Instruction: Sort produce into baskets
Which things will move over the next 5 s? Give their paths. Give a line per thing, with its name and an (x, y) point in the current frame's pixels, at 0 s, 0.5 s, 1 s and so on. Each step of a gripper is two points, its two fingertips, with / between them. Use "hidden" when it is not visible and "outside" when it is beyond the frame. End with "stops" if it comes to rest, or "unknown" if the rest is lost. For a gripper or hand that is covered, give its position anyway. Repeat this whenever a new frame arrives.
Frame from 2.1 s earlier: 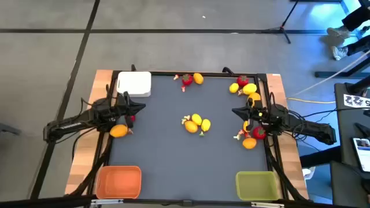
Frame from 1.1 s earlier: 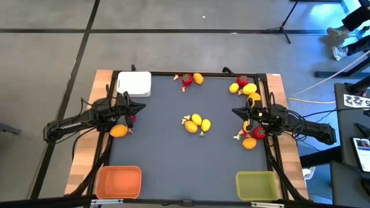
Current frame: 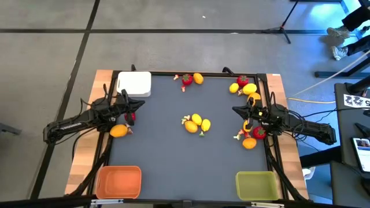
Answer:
robot's left gripper: (145, 102)/(145, 102) (141, 97)/(141, 97) (150, 93)/(150, 93) (161, 95)/(161, 95) (160, 92)/(162, 96) (163, 93)/(166, 102) (158, 99)/(161, 106) (147, 101)/(153, 110) (142, 103)/(151, 112) (130, 111)/(141, 118) (126, 111)/(138, 117)
robot's right gripper: (232, 108)/(232, 108) (238, 98)/(238, 98) (237, 96)/(237, 96) (234, 97)/(234, 97) stops

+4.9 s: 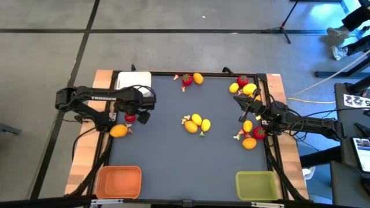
red toy strawberry: (130, 117) (130, 117) (131, 118) (138, 113) (139, 95) (139, 84) (142, 79) (141, 80) (140, 82) stops
robot's left gripper: (126, 112)/(138, 118) (125, 113)/(137, 119) (128, 114)/(137, 120) (136, 109)/(144, 115) (137, 90)/(146, 94) (136, 80)/(145, 83) (137, 76)/(146, 79) (138, 77)/(147, 81) (137, 76)/(147, 80) (139, 74)/(150, 78) (162, 79)/(171, 86)

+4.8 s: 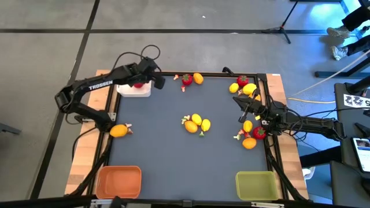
robot's left gripper: (151, 74)/(161, 79) (170, 88)/(176, 97) (176, 102)/(181, 113) (187, 111)/(190, 122) (187, 90)/(193, 98) (183, 73)/(190, 80) (183, 71)/(191, 78) (185, 74)/(193, 80) (184, 77)/(192, 84) (185, 78)/(191, 83) (182, 76)/(188, 81)

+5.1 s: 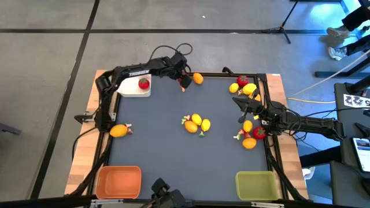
red toy strawberry: (182, 78) (169, 76) (153, 75) (145, 73) (136, 80) (134, 85) (132, 88) (133, 88) (133, 89) hidden (132, 89)
robot's left gripper: (180, 74)/(186, 80) (167, 71)/(174, 76) (150, 71)/(158, 77) (142, 69)/(151, 74) (133, 78)/(142, 82) (131, 83)/(139, 87) (129, 85)/(139, 90) (128, 84)/(140, 91) (139, 82)/(150, 90) (153, 93)/(163, 103) (172, 105)/(178, 117)
robot's right gripper: (232, 98)/(232, 98) (232, 98)/(232, 98) (232, 98)/(232, 98) (232, 99)/(232, 99) (232, 100)/(232, 100) (232, 100)/(232, 100) (232, 100)/(232, 100) (232, 100)/(232, 100) (232, 100)/(232, 100) (231, 101)/(231, 101) (227, 108)/(228, 106)

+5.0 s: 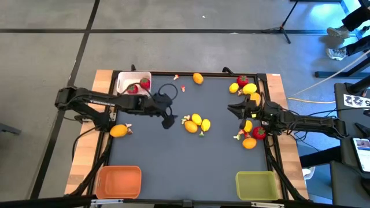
orange toy fruit: (191, 127) (191, 127) (192, 128) (192, 128) (191, 128) (186, 130) (172, 144) (154, 167) (130, 183) (110, 177) (109, 185)
robot's left gripper: (172, 105)/(178, 117) (187, 115)/(189, 129) (191, 121)/(191, 134) (191, 125)/(191, 132) (190, 125)/(191, 130) (185, 125)/(186, 131) (170, 139)/(171, 144) (151, 165)/(154, 170) (123, 180)/(129, 184) (103, 173)/(110, 176) (100, 167)/(110, 172)

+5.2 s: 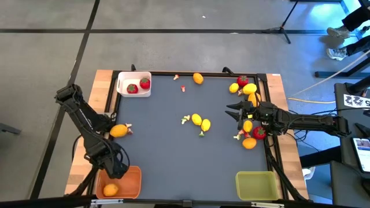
orange toy fruit: (110, 190) (120, 188) stops
orange toy fruit: (119, 131) (119, 131) hidden hidden hidden (119, 131) (119, 131) (119, 131) (120, 135) (123, 142) (125, 150)
robot's left gripper: (100, 167)/(111, 172) (119, 156)/(127, 163) (131, 143)/(138, 151) (121, 129)/(131, 141) (122, 127)/(132, 138) (116, 124)/(125, 135) (118, 123)/(126, 134) (117, 125)/(122, 137) (117, 126)/(120, 136) (120, 126)/(123, 136) (125, 143)/(131, 152)

